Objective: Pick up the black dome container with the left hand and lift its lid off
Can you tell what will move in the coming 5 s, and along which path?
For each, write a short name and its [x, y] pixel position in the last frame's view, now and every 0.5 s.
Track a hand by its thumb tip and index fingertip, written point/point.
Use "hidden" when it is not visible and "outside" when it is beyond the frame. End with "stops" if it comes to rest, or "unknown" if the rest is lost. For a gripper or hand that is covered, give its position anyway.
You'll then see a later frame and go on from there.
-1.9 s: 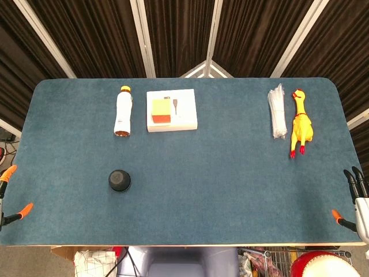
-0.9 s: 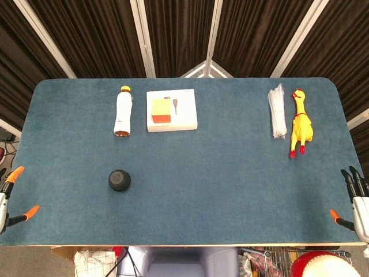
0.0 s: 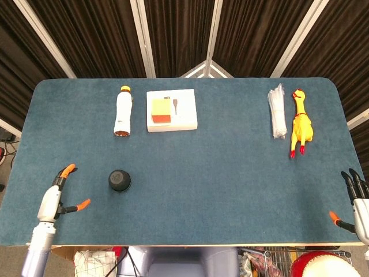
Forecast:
black dome lid: [119, 180] [119, 180] [119, 180] [119, 180] [120, 180] [120, 181] [115, 178] [99, 172] [75, 167] [60, 165] [112, 168]
black round container base: [121, 182] [121, 182] [121, 182] [121, 182] [121, 182] [121, 182] [117, 180] [101, 173] [77, 167] [63, 166] [114, 170]
left robot hand: [90, 200]/[74, 164] [104, 199]/[91, 166] [115, 197]/[102, 164] [120, 194]/[108, 161] [125, 194]/[114, 162] [127, 193]/[117, 161] [123, 190]/[113, 160] [109, 184]/[99, 155] [86, 179]/[76, 149] [72, 178]/[63, 147] [121, 184]/[117, 152]

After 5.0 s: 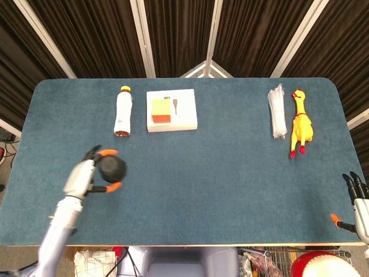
black dome lid: [112, 168] [72, 165] [52, 164] [92, 170] [81, 167] [95, 167] [95, 170] [95, 172] [97, 176] [76, 160] [101, 186]
black round container base: [114, 170] [74, 166] [56, 165] [93, 171] [84, 168] [98, 168] [98, 171] [98, 173] [99, 177] [78, 160] [103, 187]
left robot hand: [121, 184]/[117, 152] [84, 179]/[74, 145] [67, 178]/[55, 145] [100, 185]/[96, 152] [92, 182]/[85, 151] [105, 182]/[99, 152] [105, 184]/[100, 155] [105, 186]/[100, 158] [105, 190]/[101, 163] [88, 172]/[79, 146] [109, 199]/[105, 172]
right robot hand: [332, 214]/[343, 174] [323, 215]/[333, 175] [323, 216]/[332, 176] [320, 216]/[327, 176] [320, 216]/[329, 176] [320, 215]/[329, 176] [320, 217]/[329, 177] [322, 216]/[332, 177] stops

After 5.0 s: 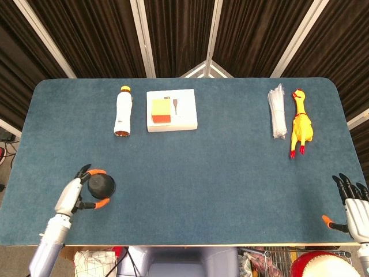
black dome lid: [101, 186] [79, 166] [93, 165] [91, 164] [101, 171] [105, 174] [105, 174] [102, 167] [103, 172] [105, 176] [106, 177]
black round container base: [103, 187] [81, 167] [95, 166] [93, 166] [102, 172] [106, 175] [107, 175] [105, 169] [105, 174] [106, 180] [109, 183]
left robot hand: [109, 199]/[105, 172] [91, 178]/[82, 152] [104, 178]/[96, 151] [100, 176]/[93, 152] [108, 182]/[101, 158] [107, 183]/[99, 154] [112, 181]/[105, 154] [109, 175]/[104, 149] [110, 180]/[106, 156] [113, 184]/[110, 161] [113, 184]/[111, 161]
right robot hand: [323, 216]/[333, 176] [323, 217]/[334, 177] [326, 219]/[338, 179] [329, 224]/[341, 183] [325, 217]/[336, 178] stops

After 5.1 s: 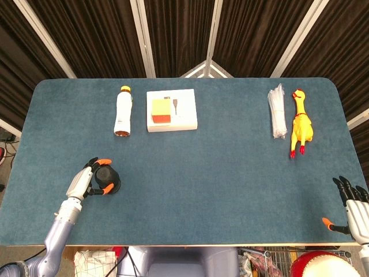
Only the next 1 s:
black dome lid: [107, 177] [121, 172] [138, 179]
left robot hand: [113, 184]/[111, 161] [128, 180]/[127, 158] [141, 189]/[141, 159]

